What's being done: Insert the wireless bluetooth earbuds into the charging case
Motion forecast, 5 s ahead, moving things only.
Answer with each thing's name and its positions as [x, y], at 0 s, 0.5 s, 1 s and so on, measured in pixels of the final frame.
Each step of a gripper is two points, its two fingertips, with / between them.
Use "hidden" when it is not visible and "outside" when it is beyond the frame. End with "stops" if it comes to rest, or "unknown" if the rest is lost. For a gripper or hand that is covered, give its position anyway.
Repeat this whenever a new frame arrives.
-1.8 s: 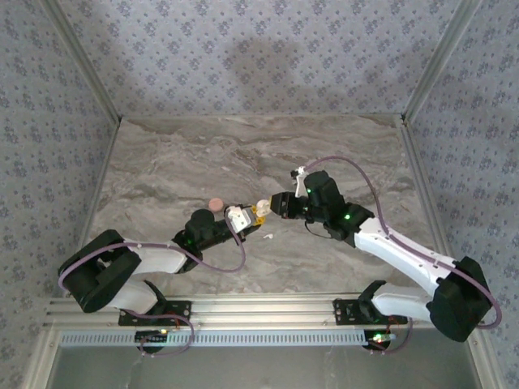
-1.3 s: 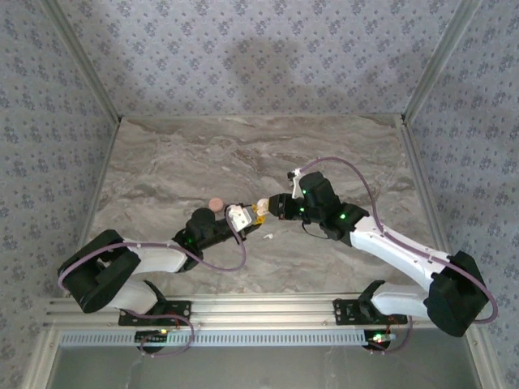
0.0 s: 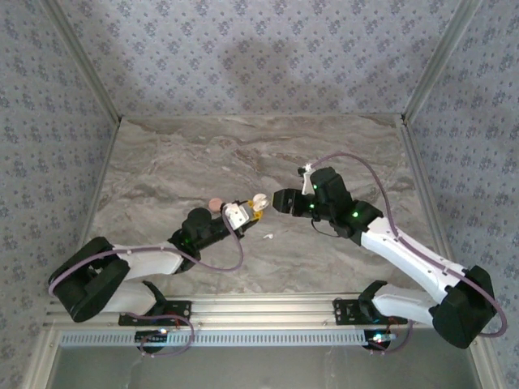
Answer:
white round charging case: [260, 202] [242, 203] [230, 201] [226, 201] [224, 200] [223, 200] [222, 200] [221, 200] [226, 200] [238, 199] [251, 198]
white earbud: [263, 203] [245, 204] [233, 203] [229, 202] [227, 202] [226, 202] [225, 202] [224, 202] [229, 201] [242, 200] [255, 199]
robot's left gripper: [258, 206]/[260, 210] [240, 208]/[243, 211] [228, 206]/[231, 209] [225, 206]/[229, 209] [223, 205]/[227, 208] [223, 205]/[226, 208] [222, 205]/[225, 208] [221, 205]/[224, 208] [220, 205]/[224, 208] [229, 210]/[232, 212] [250, 203]/[253, 206]
robot's right gripper: [273, 199]/[285, 201] [270, 237]/[282, 240] [267, 241]/[276, 244] [264, 236]/[272, 239] [264, 224]/[272, 226] [262, 221]/[271, 222] [259, 227]/[268, 227] [261, 231]/[269, 231] [263, 231]/[268, 231] [273, 218]/[277, 218] [273, 192]/[277, 191]

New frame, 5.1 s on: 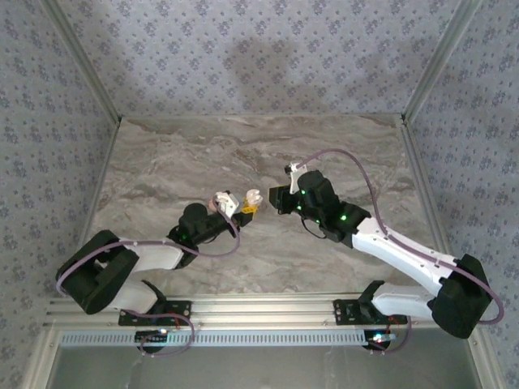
robot's right gripper: [271, 191]/[275, 190] [262, 192]/[267, 190] [261, 192]/[265, 190] [260, 192]/[265, 191] [260, 194]/[264, 191] [259, 195]/[264, 193] [257, 199]/[264, 195] [257, 198]/[271, 189] [265, 197]/[274, 194] [262, 200]/[268, 198] [261, 202]/[266, 200]

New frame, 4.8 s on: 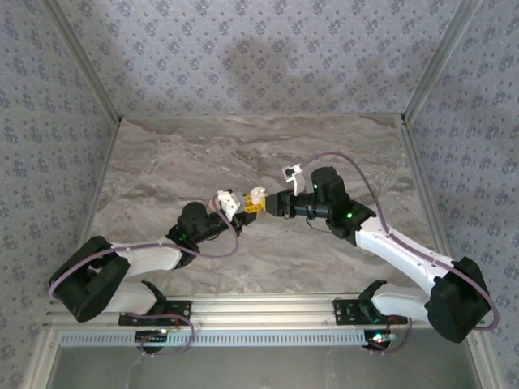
white round charging case: [258, 195] [258, 195] [258, 195] [257, 195] [257, 195] [257, 195] [260, 201] [266, 210] [269, 215] stops
white earbud: [261, 196] [261, 196] [261, 196] [260, 196] [260, 196] hidden hidden [270, 212] [271, 216] hidden hidden
white earbud: [259, 199] [259, 199] [259, 199] [259, 199] [259, 199] hidden hidden [268, 216] [270, 218] hidden hidden
robot's left gripper: [258, 201]/[261, 204] [258, 201]/[260, 204] [258, 201]/[260, 204] [258, 201]/[260, 205] [258, 201]/[260, 205] [258, 201]/[260, 205] [259, 205]/[261, 208] [264, 213]/[266, 218] [266, 220]/[267, 224] stops
robot's right gripper: [261, 201]/[266, 200] [260, 203]/[265, 201] [257, 204]/[263, 202] [261, 202]/[267, 199] [260, 203]/[265, 202] [255, 204]/[259, 202] [267, 202]/[275, 195] [280, 213]/[288, 194] [275, 231]/[276, 205] [272, 233]/[271, 210] [284, 235]/[284, 213]

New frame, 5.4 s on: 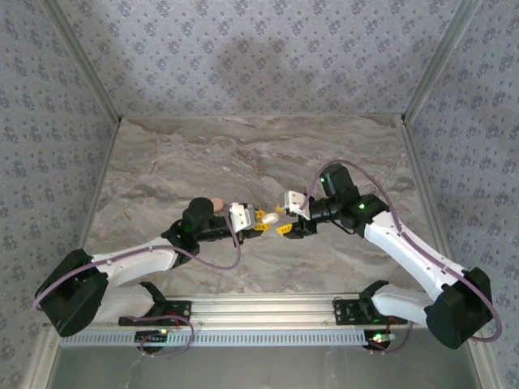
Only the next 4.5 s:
white round charging case: [270, 218] [270, 219] [275, 224] [278, 227] stops
robot's left gripper: [268, 219]/[269, 223] [269, 221]/[270, 225] [262, 206]/[268, 223] [218, 183]/[243, 199] [187, 187]/[215, 189] [183, 187]/[212, 189] [171, 179]/[201, 181] [151, 179]/[181, 177] [143, 181]/[173, 177] [142, 193]/[170, 189]
robot's right gripper: [277, 230]/[277, 213] [273, 223]/[272, 218] [280, 222]/[280, 217] [280, 230]/[281, 227] [279, 229]/[281, 226] [280, 228]/[285, 222] [281, 217]/[288, 208] [318, 199]/[342, 188] [348, 199]/[376, 198] [345, 190]/[373, 188]

